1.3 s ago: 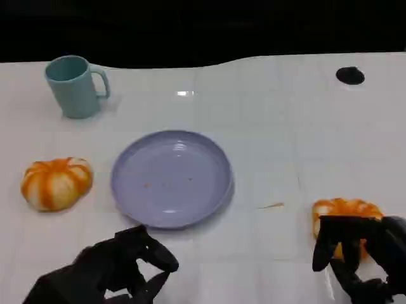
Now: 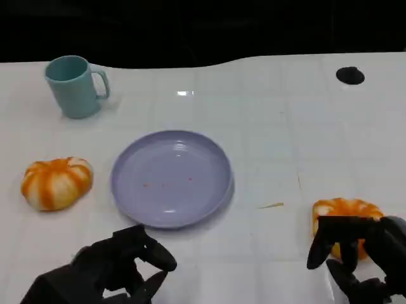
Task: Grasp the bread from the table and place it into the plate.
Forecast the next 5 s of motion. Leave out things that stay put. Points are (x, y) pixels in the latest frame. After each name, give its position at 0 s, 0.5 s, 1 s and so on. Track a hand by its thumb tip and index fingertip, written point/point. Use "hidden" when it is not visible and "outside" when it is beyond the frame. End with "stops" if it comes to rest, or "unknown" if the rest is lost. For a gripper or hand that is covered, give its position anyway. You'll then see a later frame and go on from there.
orange striped bread roll: (348, 229) (348, 229) (348, 229) (348, 229) (347, 228) (346, 227) (345, 216) (343, 202) (327, 186) (281, 176) (239, 166)
left black robot hand: (166, 272)/(174, 267) (166, 272)/(174, 267) (166, 272)/(174, 267) (168, 272)/(176, 267) (170, 270)/(178, 265) (172, 268)/(180, 263) (174, 267)/(182, 262) (175, 266)/(184, 262) (177, 269)/(186, 264) (176, 274)/(185, 270) (178, 275)/(187, 271)
right black robot hand: (328, 261)/(310, 267) (328, 254)/(298, 231) (343, 261)/(305, 193) (355, 278)/(309, 205) (351, 268)/(312, 206) (347, 257)/(315, 208) (341, 244)/(317, 204) (334, 230)/(317, 198) (318, 217)/(303, 188) (271, 207)/(260, 177) (228, 196)/(219, 166)

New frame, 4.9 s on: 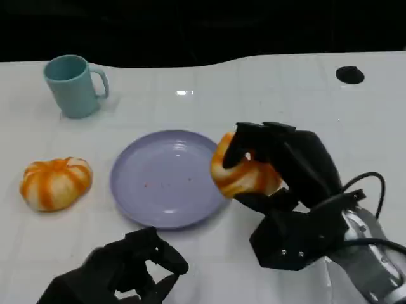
orange striped bread roll: (246, 166) (210, 165) (195, 179) (173, 195) stops
left black robot hand: (178, 275)/(187, 270) (181, 277)/(190, 273) (183, 277)/(192, 273) (186, 277)/(194, 273) (185, 276)/(193, 271) (184, 274)/(193, 269) (181, 273)/(190, 269) (180, 273)/(189, 268) (179, 271)/(188, 267) (175, 271)/(184, 265) (174, 271)/(183, 266)
right black robot hand: (235, 196)/(226, 166) (199, 194)/(191, 164) (188, 204)/(171, 168) (171, 198)/(150, 149) (194, 203)/(171, 147) (217, 207)/(191, 145) (260, 226)/(233, 170) (308, 239)/(283, 215) (343, 254)/(325, 267) (343, 261)/(328, 271) (341, 261)/(326, 271)

